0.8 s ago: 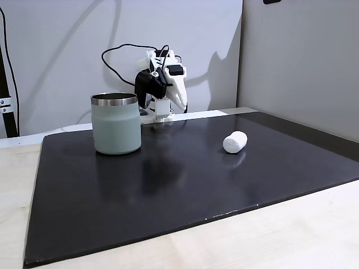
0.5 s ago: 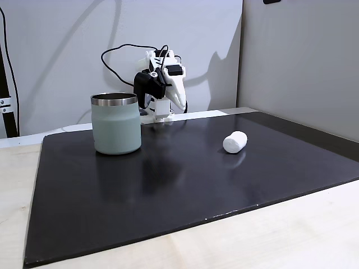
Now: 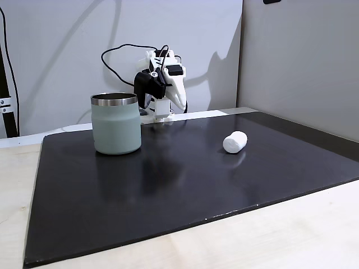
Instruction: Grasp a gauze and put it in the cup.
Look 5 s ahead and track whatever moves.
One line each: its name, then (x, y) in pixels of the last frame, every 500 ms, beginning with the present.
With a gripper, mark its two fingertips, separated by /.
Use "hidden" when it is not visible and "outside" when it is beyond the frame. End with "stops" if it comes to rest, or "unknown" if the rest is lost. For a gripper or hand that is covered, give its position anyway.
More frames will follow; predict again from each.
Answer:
white gauze roll: (235, 142) (235, 142) (235, 142) (235, 142) (235, 142) (233, 141) (230, 141) (228, 140) (224, 111) (189, 64) (140, 56)
white robot gripper: (182, 109)/(185, 109) (185, 96)/(188, 96) (186, 82)/(189, 79) (206, 83)/(217, 79) (213, 110)/(242, 109) (216, 123)/(240, 123) (219, 135)/(238, 136) (220, 143)/(235, 144) (215, 116)/(232, 118) (186, 70)/(195, 70) (140, 62)/(142, 62)

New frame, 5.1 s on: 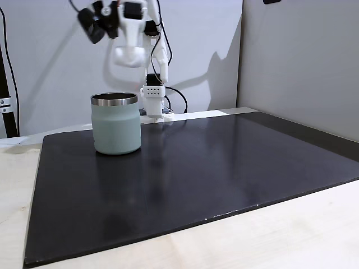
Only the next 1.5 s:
white gauze roll: (130, 57) (113, 69) (113, 84) hidden
white robot gripper: (131, 63)/(131, 63) (115, 74)/(114, 74) (116, 90)/(116, 91) (119, 91)/(121, 95)

